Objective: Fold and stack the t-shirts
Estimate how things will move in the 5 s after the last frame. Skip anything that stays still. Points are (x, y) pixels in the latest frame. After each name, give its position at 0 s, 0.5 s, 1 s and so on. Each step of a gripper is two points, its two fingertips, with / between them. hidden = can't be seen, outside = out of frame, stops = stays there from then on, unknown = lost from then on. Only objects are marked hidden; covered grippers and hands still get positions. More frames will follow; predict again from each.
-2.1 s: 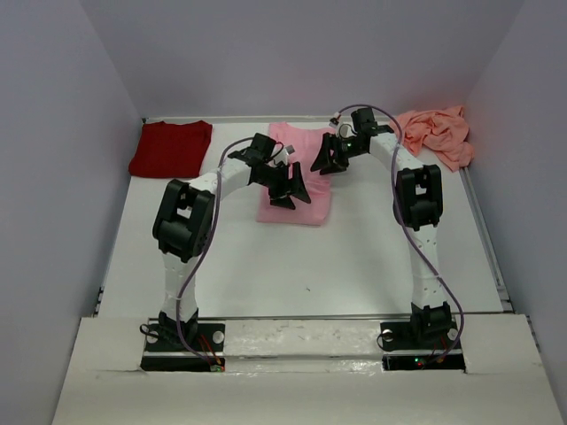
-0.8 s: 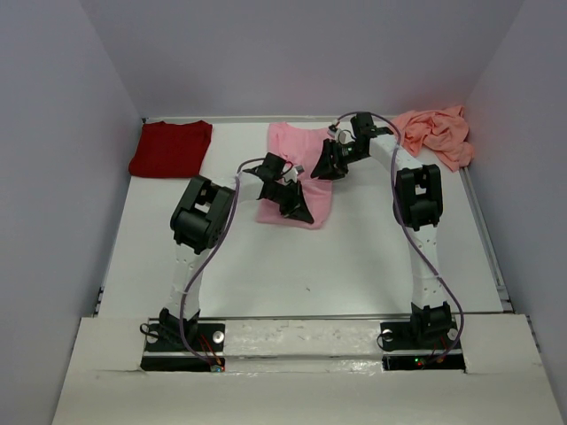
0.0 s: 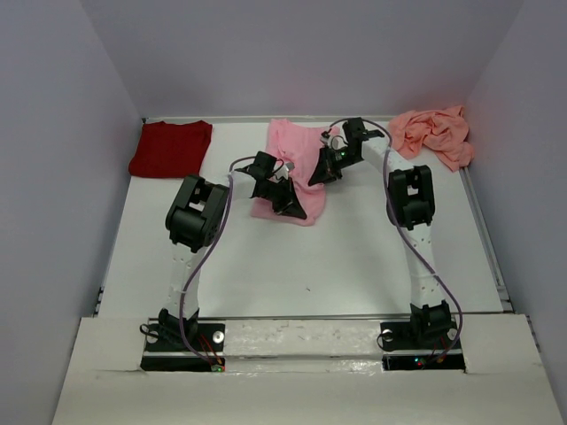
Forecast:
robot's left gripper: (307, 217)/(307, 217) (305, 219)/(305, 219) (303, 220)/(303, 220) (299, 224)/(299, 224) (299, 224)/(299, 224) (314, 172)/(314, 172) (249, 208)/(249, 208) (241, 216)/(241, 216) (235, 213)/(235, 213) (230, 212)/(230, 212) (231, 212)/(231, 212)
robot's right gripper: (308, 185)/(308, 185) (304, 173)/(304, 173) (306, 175)/(306, 175) (306, 175)/(309, 176) (308, 159)/(318, 160) (317, 180)/(333, 186) (320, 221)/(333, 232) (305, 218)/(316, 228) (305, 214)/(311, 219) (302, 218)/(306, 221) (305, 220)/(305, 220)

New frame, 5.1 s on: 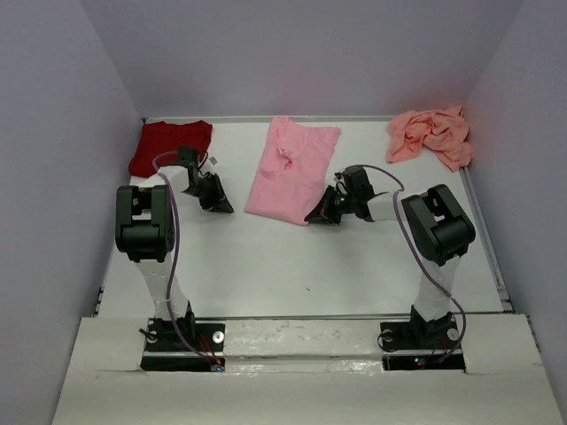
pink t-shirt: (292, 171) (292, 171) (293, 171) (293, 171) (294, 171) (290, 181) (291, 192) (293, 203) (295, 212) (293, 207) (290, 204)
robot's left gripper: (233, 210)/(233, 210) (240, 211)/(246, 207) (243, 215)/(247, 211) (244, 211)/(249, 206) (252, 209)/(252, 209) (248, 221)/(248, 221) (264, 248)/(264, 248) (260, 249)/(260, 249) (262, 238)/(262, 238) (264, 215)/(264, 215) (248, 208)/(248, 208)
robot's right gripper: (305, 220)/(305, 220) (305, 220)/(305, 220) (305, 219)/(305, 219) (305, 218)/(305, 218) (306, 218)/(306, 218) (315, 226)/(315, 226) (328, 246)/(328, 246) (337, 250)/(337, 250) (329, 231)/(329, 231) (324, 221)/(324, 221) (322, 213)/(322, 213)

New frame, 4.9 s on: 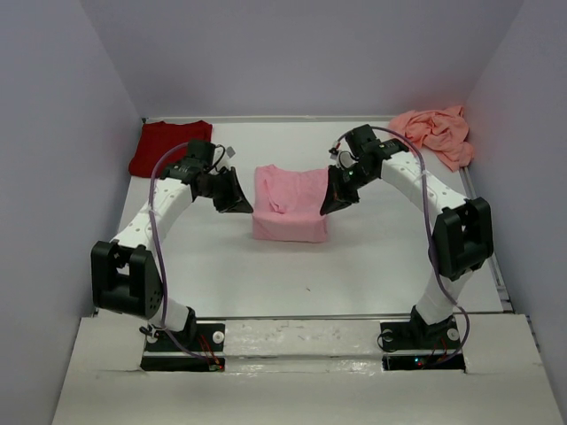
pink t-shirt: (291, 205) (290, 201) (292, 200) (294, 197) (297, 191) (299, 180) (304, 175) (301, 196) (297, 224) (299, 246) (301, 248)
robot's left gripper: (252, 210)/(252, 210) (247, 200)/(247, 200) (252, 184)/(252, 184) (255, 178)/(255, 178) (258, 171)/(258, 171) (264, 153)/(264, 153) (277, 159)/(277, 159) (276, 167)/(276, 167) (258, 215)/(258, 215) (256, 241)/(256, 241) (261, 220)/(261, 220)
robot's right gripper: (321, 213)/(321, 213) (322, 202)/(322, 202) (323, 196)/(323, 196) (326, 182)/(326, 182) (327, 174)/(327, 174) (329, 166)/(329, 166) (335, 173)/(335, 173) (336, 176)/(336, 176) (325, 208)/(325, 208) (333, 242)/(333, 242) (332, 233)/(332, 233)

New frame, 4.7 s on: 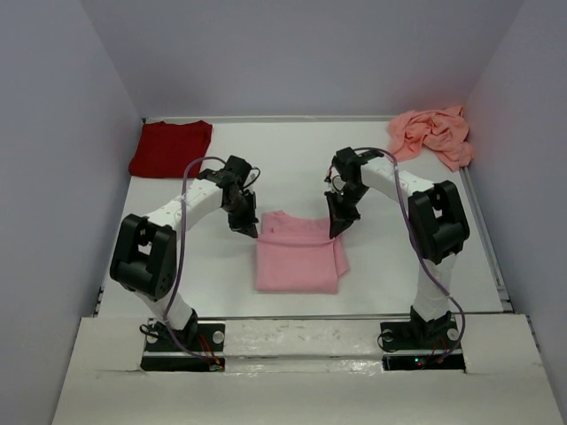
pink t-shirt: (300, 254) (302, 243) (302, 240) (302, 239) (302, 239) (300, 238) (299, 236) (299, 235) (301, 233) (302, 232) (302, 238)
robot's left gripper: (256, 236)/(256, 236) (265, 215)/(265, 215) (260, 208)/(284, 204) (255, 181)/(279, 174) (257, 198)/(274, 191) (262, 204)/(266, 202) (256, 205)/(267, 201) (262, 218)/(269, 215) (277, 220)/(281, 218) (278, 220)/(278, 220) (269, 232)/(269, 232)
robot's right gripper: (332, 238)/(332, 238) (334, 230)/(334, 230) (330, 229)/(352, 229) (338, 228)/(362, 232) (336, 231)/(356, 242) (334, 227)/(339, 230) (335, 228)/(335, 228) (334, 225)/(334, 225) (333, 224)/(333, 224) (333, 220)/(333, 220) (330, 218)/(330, 218)

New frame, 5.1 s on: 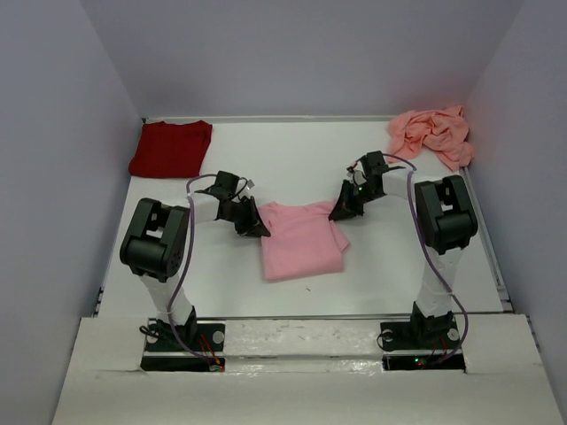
robot's left gripper: (269, 235)/(269, 235) (267, 237)/(267, 237) (260, 234)/(276, 226) (261, 225)/(277, 218) (251, 228)/(265, 220) (245, 238)/(258, 229) (250, 237)/(259, 230) (256, 237)/(265, 230) (263, 236)/(268, 233) (263, 237)/(265, 236) (265, 223)/(266, 222)
robot's right gripper: (330, 219)/(330, 219) (325, 217)/(332, 222) (325, 216)/(332, 221) (329, 206)/(337, 210) (328, 219)/(336, 224) (321, 221)/(328, 226) (316, 223)/(323, 227) (316, 223)/(322, 227) (315, 221)/(321, 225) stops

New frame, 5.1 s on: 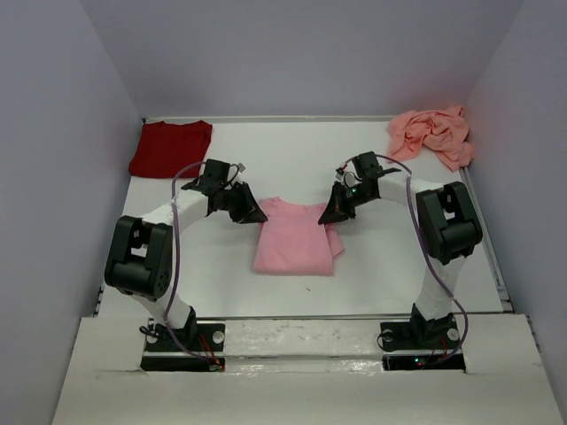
pink t-shirt: (297, 238) (299, 235) (302, 229) (306, 221) (309, 218) (309, 218) (309, 218) (309, 218) (309, 218) (309, 214) (308, 209)
robot's left gripper: (266, 219)/(267, 219) (267, 217)/(268, 216) (268, 213)/(268, 213) (272, 188)/(272, 188) (262, 216)/(271, 209) (267, 217)/(274, 212) (270, 221)/(277, 216) (273, 219)/(276, 217) (276, 217)/(276, 217) (277, 206)/(277, 206) (278, 198)/(278, 198)
robot's right gripper: (318, 223)/(318, 223) (319, 216)/(319, 216) (319, 214)/(319, 214) (325, 194)/(325, 194) (326, 197)/(326, 197) (325, 197)/(325, 197) (325, 197)/(325, 197) (325, 198)/(325, 198) (325, 199)/(325, 199) (329, 195)/(329, 195) (329, 189)/(329, 189)

